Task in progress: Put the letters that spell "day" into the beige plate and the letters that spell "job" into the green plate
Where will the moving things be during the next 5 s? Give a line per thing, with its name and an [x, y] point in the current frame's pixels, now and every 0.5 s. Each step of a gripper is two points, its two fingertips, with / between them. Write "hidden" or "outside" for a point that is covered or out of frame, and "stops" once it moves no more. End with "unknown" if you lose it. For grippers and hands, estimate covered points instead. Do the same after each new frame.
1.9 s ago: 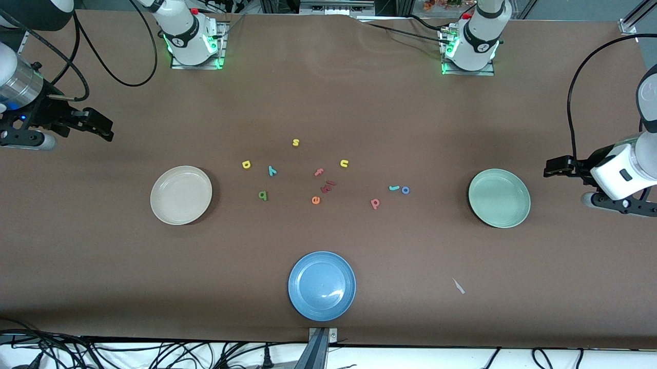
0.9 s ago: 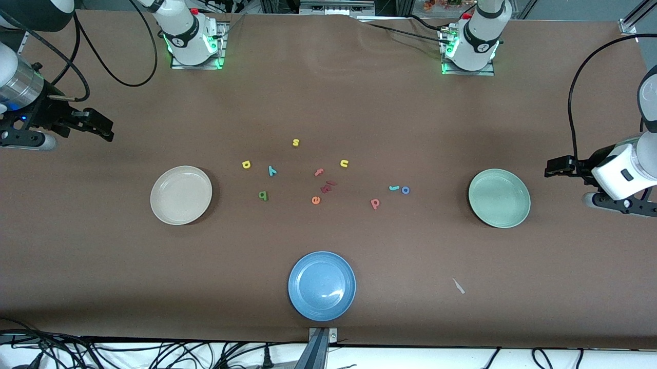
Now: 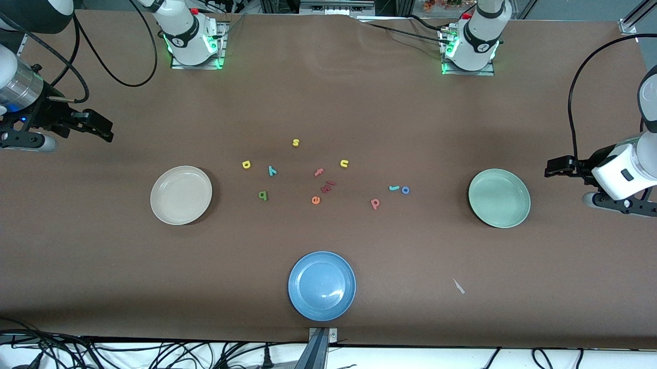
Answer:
robot's left gripper: [547, 173]/[583, 180] [547, 173]/[583, 180] [547, 173]/[583, 180] [546, 174]/[582, 181] [546, 174]/[582, 181] [546, 174]/[582, 181] [550, 180]/[587, 185] [550, 182]/[586, 183] [484, 193]/[514, 183] [426, 206]/[449, 192] [409, 202]/[427, 188]
robot's right gripper: [70, 135]/[110, 139] [71, 135]/[111, 138] [71, 135]/[111, 138] [71, 136]/[111, 138] [71, 136]/[111, 138] [71, 136]/[111, 138] [71, 136]/[111, 138] [72, 136]/[111, 139] [71, 136]/[111, 139] [88, 135]/[126, 137] [146, 159]/[181, 158]

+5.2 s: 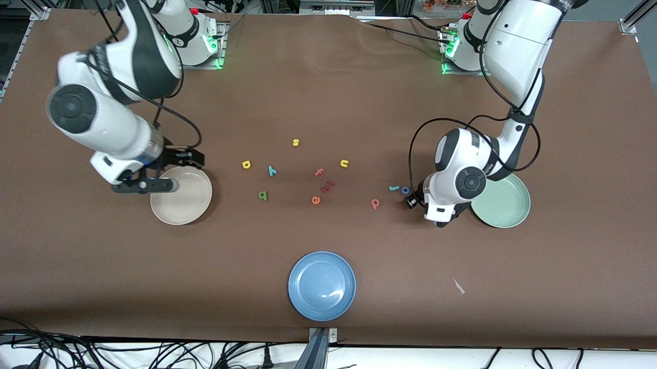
green letter d: [263, 195] [263, 195] [263, 195] [263, 195] [263, 195] [261, 196] [259, 199] hidden hidden hidden [187, 197]
blue letter o: [406, 190] [406, 190] hidden hidden hidden [478, 177] hidden hidden hidden hidden [509, 195]
robot's left gripper: [406, 199]/[421, 187] [399, 196]/[413, 185] [398, 195]/[409, 185] [400, 193]/[406, 189] [420, 189]/[426, 185] [505, 179]/[512, 177] [511, 194]/[518, 191] [499, 198]/[520, 190] [436, 196]/[454, 175] [404, 202]/[409, 178] [392, 199]/[394, 177]
robot's right gripper: [165, 168]/[199, 167] [214, 194]/[244, 191] [238, 199]/[259, 197] [252, 194]/[270, 192] [253, 196]/[268, 194] [258, 195]/[265, 195] [231, 205]/[239, 204] [179, 203]/[187, 202] [179, 196]/[194, 194] [188, 181]/[215, 180] [214, 167]/[239, 168]

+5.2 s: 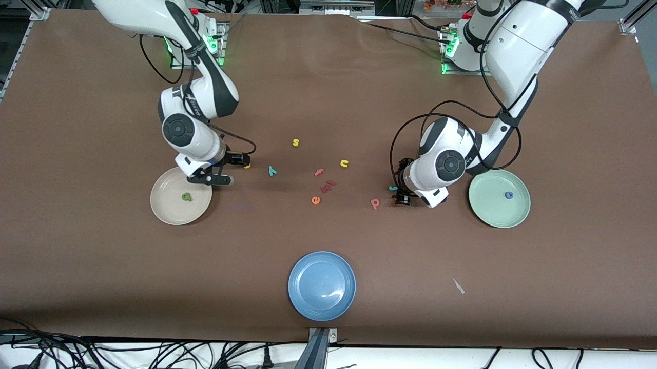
yellow letter a: [246, 164] [246, 164] [246, 164] [246, 164] [220, 171] [194, 178] [187, 182] stops
teal letter j: [393, 188] [393, 188] [393, 188] [395, 189] [436, 194] [478, 197] [496, 188] [488, 191] stops
robot's left gripper: [393, 196]/[395, 175] [393, 196]/[393, 177] [392, 196]/[393, 181] [394, 192]/[394, 190] [417, 202]/[418, 199] [484, 196]/[486, 194] [493, 189]/[496, 187] [485, 200]/[505, 188] [413, 196]/[439, 183] [373, 204]/[397, 193] [363, 200]/[383, 190]
robot's right gripper: [219, 163]/[243, 164] [229, 160]/[249, 162] [236, 163]/[253, 165] [242, 164]/[251, 164] [234, 166]/[242, 166] [185, 178]/[194, 177] [178, 182]/[191, 181] [184, 179]/[209, 176] [244, 169]/[268, 166] [264, 171]/[280, 169] [264, 171]/[278, 169]

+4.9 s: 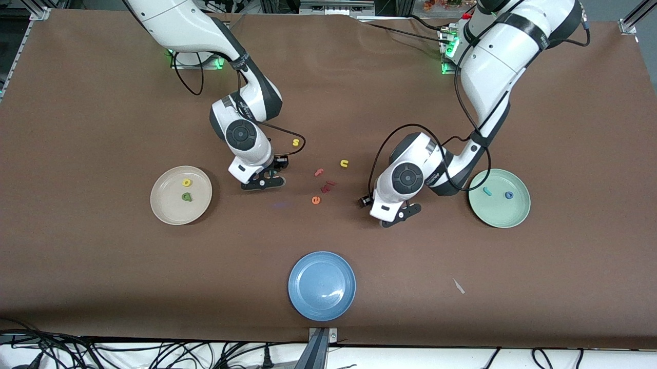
teal letter y: [272, 170] [272, 170] [265, 172] [226, 184] [177, 195] [164, 199] stops
robot's left gripper: [364, 201]/[385, 190] [366, 202]/[380, 195] [371, 205]/[380, 200] [379, 210]/[385, 206] [460, 200]/[468, 197] [505, 190]/[512, 188] [505, 200]/[523, 195] [549, 211]/[581, 202] [565, 195]/[602, 191] [576, 181]/[616, 179] [576, 181]/[615, 180]
robot's right gripper: [264, 171]/[278, 169] [266, 171]/[277, 170] [266, 172]/[271, 171] [224, 180]/[229, 180] [167, 193]/[172, 192] [159, 199]/[175, 196] [147, 194]/[179, 188] [120, 174]/[159, 167] [102, 158]/[139, 156] [64, 127]/[104, 126] [60, 129]/[99, 129]

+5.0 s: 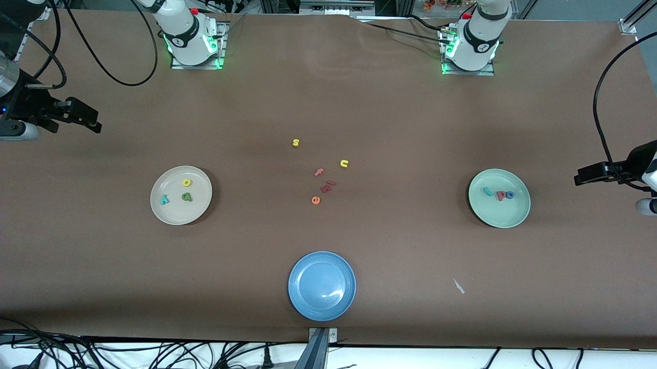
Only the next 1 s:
robot's left gripper: [576, 181]/[616, 179] [574, 173]/[614, 173] [565, 173]/[604, 173]

